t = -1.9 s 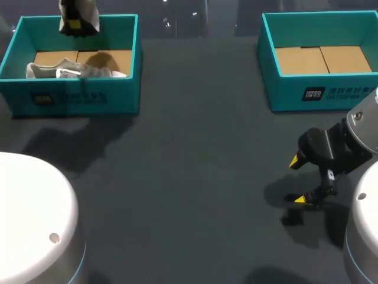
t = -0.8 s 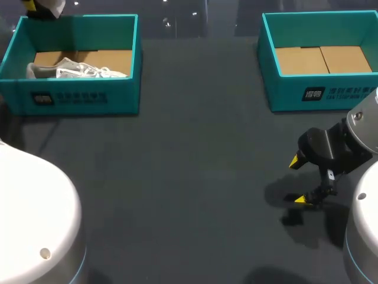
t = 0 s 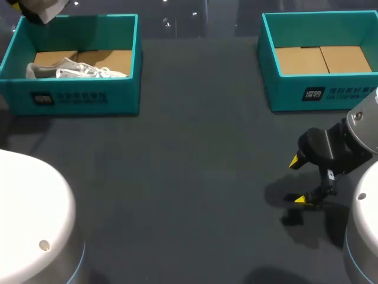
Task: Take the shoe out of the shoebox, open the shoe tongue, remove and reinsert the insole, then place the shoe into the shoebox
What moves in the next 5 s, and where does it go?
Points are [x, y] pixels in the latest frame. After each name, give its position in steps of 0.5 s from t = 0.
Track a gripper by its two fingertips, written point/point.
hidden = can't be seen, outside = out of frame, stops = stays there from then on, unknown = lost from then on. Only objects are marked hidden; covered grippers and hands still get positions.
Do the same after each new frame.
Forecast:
beige sneaker: [46, 6] [52, 5] [56, 6] [60, 12] [66, 25] [68, 30] [68, 27] [71, 28] [73, 29] [76, 31] [79, 33]
robot's left gripper: [22, 7]/[17, 9] [22, 8]/[17, 10] [13, 8]/[7, 9] [15, 13]/[10, 13] [18, 22]/[12, 21] [21, 28]/[16, 26] [20, 23]/[15, 22] [17, 20]/[12, 19] [22, 18]/[16, 17] [27, 25]/[22, 24] [33, 26]/[28, 25]

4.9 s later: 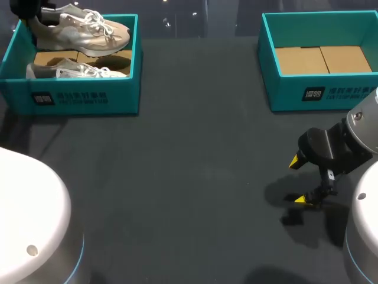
beige sneaker: [79, 33] [78, 35] [79, 38] [80, 41] [82, 44] [84, 47] [86, 48] stops
robot's left gripper: [32, 26]/[27, 25] [31, 29]/[26, 28] [33, 31]/[28, 30] [36, 35]/[31, 33] [39, 38]/[34, 37] [42, 41]/[37, 40] [45, 44]/[41, 43] [47, 47]/[41, 45] [55, 45]/[32, 40] [53, 37]/[26, 33] [47, 28]/[19, 25]

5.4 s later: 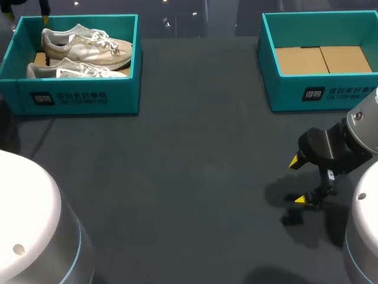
white and navy sneaker: [76, 82] [76, 82] [76, 82] [76, 82] [76, 82] [76, 82] [76, 82] [76, 82] [76, 82] [75, 80] [72, 71]
robot's left gripper: [43, 21]/[13, 19] [42, 22]/[11, 19] [37, 28]/[5, 25] [36, 44]/[3, 40] [35, 61]/[3, 57] [40, 69]/[10, 66] [42, 77]/[20, 75] [41, 82]/[20, 80] [40, 87]/[22, 85] [32, 88]/[26, 87] [24, 78]/[19, 77]

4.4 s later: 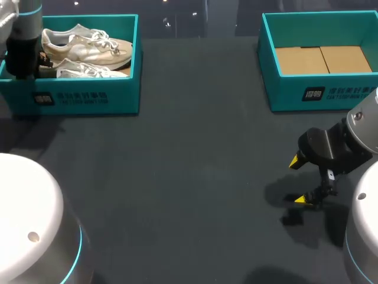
white and navy sneaker: [76, 82] [73, 72] [70, 60] [64, 40] [62, 31] [61, 32] [72, 52] [91, 78] [115, 105] [133, 126] [172, 154]
robot's left gripper: [32, 88]/[27, 88] [26, 80]/[20, 79] [20, 61]/[15, 61] [12, 39]/[6, 39] [5, 29]/outside [2, 34]/outside [3, 47]/outside [32, 79]/[26, 78] [45, 95]/[39, 94] [71, 117]/[65, 116] [111, 142]/[105, 141]

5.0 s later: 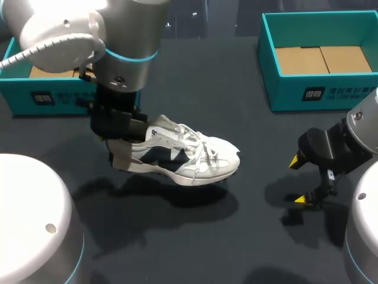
white and navy sneaker: [172, 154] [187, 167] [202, 180] [208, 186] stops
robot's left gripper: [111, 142]/[105, 141] [140, 156]/[135, 155] [153, 168]/[148, 167] [153, 177]/[148, 176] [150, 181]/[144, 181] [162, 177]/[135, 173] [153, 167]/[114, 168] [138, 156]/[99, 163] [111, 131]/[76, 147] [102, 132]/[75, 156] [103, 143]/[84, 169]

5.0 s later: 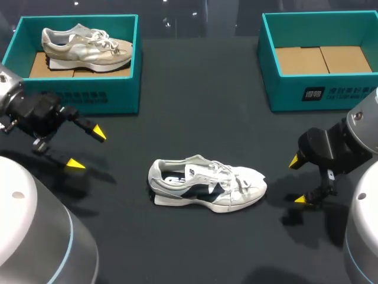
robot's left gripper: [103, 143]/[84, 169] [107, 157]/[94, 183] [108, 162]/[96, 189] [111, 167]/[100, 196] [117, 173]/[108, 202] [123, 173]/[116, 202] [123, 172]/[116, 201] [123, 167]/[119, 195] [129, 165]/[128, 193] [139, 168]/[136, 195] [148, 170]/[146, 197]
robot's right gripper: [298, 204]/[293, 172] [298, 204]/[293, 172] [298, 204]/[293, 172] [298, 204]/[293, 172] [298, 204]/[293, 172] [290, 193]/[292, 164] [290, 197]/[290, 167] [295, 199]/[294, 168] stops

